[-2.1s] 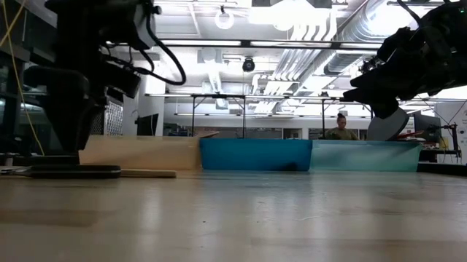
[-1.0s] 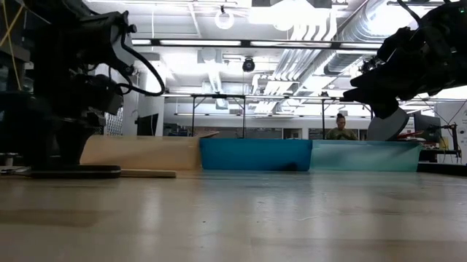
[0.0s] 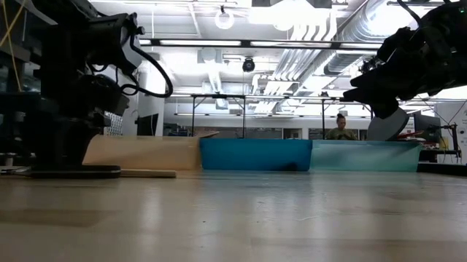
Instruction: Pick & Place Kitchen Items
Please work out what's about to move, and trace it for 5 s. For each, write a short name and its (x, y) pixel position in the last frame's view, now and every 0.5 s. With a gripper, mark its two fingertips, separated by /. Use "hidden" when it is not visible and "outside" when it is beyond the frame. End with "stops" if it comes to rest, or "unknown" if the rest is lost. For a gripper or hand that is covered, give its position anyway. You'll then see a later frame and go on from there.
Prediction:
wooden spoon: (82, 172) (83, 172) (84, 172) (110, 142) (138, 111) (155, 93) (166, 87) (181, 83) (185, 86) (168, 105) (153, 122)
robot's left gripper: (68, 184)/(48, 190) (65, 187)/(58, 189) (71, 179)/(65, 180) (115, 147)/(111, 148) (155, 105)/(156, 107) (168, 89)/(170, 90) (177, 82)/(179, 84) (189, 79)/(191, 80) (193, 80)/(196, 81) (174, 102)/(176, 104) (161, 118)/(164, 120)

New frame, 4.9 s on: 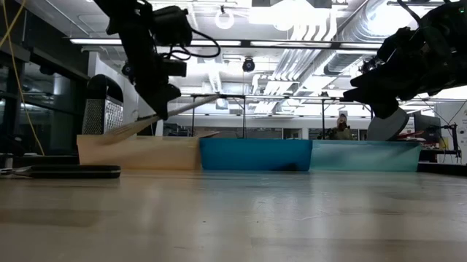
wooden spoon: (155, 120) (148, 130) (147, 134) (147, 139) (146, 143) (145, 146) stops
robot's left gripper: (163, 115)/(166, 117) (157, 127)/(159, 128) (153, 132)/(154, 134) (153, 136)/(155, 137) (155, 143)/(157, 144) (155, 142)/(157, 144) (157, 135)/(159, 138) (161, 111)/(162, 112) (150, 104)/(148, 104) (124, 103)/(122, 101) (106, 107)/(102, 106)

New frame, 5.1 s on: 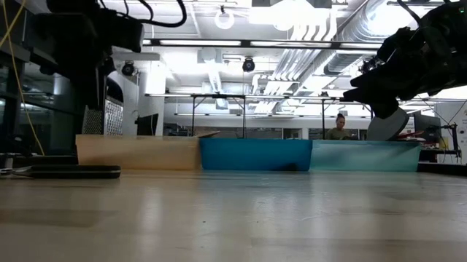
black-handled knife: (38, 172) (38, 172) (38, 172) (37, 171) (34, 169) (38, 170) (50, 166) (63, 161) (85, 150) (150, 109) (225, 62)
robot's left gripper: (103, 110)/(99, 108) (92, 117)/(86, 117) (82, 130)/(83, 130) (64, 164)/(64, 164) (68, 165)/(55, 167) (61, 180)/(47, 186) (60, 183)/(55, 185) (75, 179)/(71, 180) (124, 148)/(121, 148) (193, 95)/(193, 93) (245, 36)/(246, 34)

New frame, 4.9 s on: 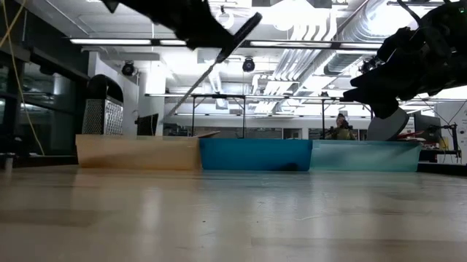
black-handled knife: (215, 64) (265, 55) (258, 101) (251, 132) (247, 138) (251, 156) (252, 162) stops
robot's left gripper: (237, 45)/(237, 43) (278, 36)/(280, 35) (290, 82)/(292, 84) (268, 119)/(270, 122) (263, 127)/(264, 130) (263, 126)/(265, 132) (265, 116)/(267, 119) (278, 76)/(278, 76) (286, 61)/(286, 61) (280, 75)/(280, 75) (244, 60)/(244, 60)

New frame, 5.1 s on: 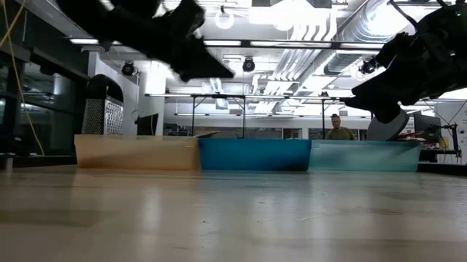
robot's left gripper: (234, 71)/(234, 71) (190, 102)/(190, 102) (155, 107)/(155, 107) (137, 94)/(137, 94) (116, 87)/(116, 87) (111, 64)/(111, 64) (102, 61)/(102, 61) (99, 60)/(99, 60) (108, 64)/(108, 64) stops
robot's right gripper: (352, 94)/(346, 104) (353, 96)/(346, 105) (353, 95)/(346, 105) (353, 95)/(346, 105) (353, 96)/(346, 105) (353, 96)/(346, 105) (353, 96)/(346, 105) (354, 85)/(347, 96) (361, 48)/(352, 61) (365, 37)/(355, 51) (364, 93)/(357, 103)

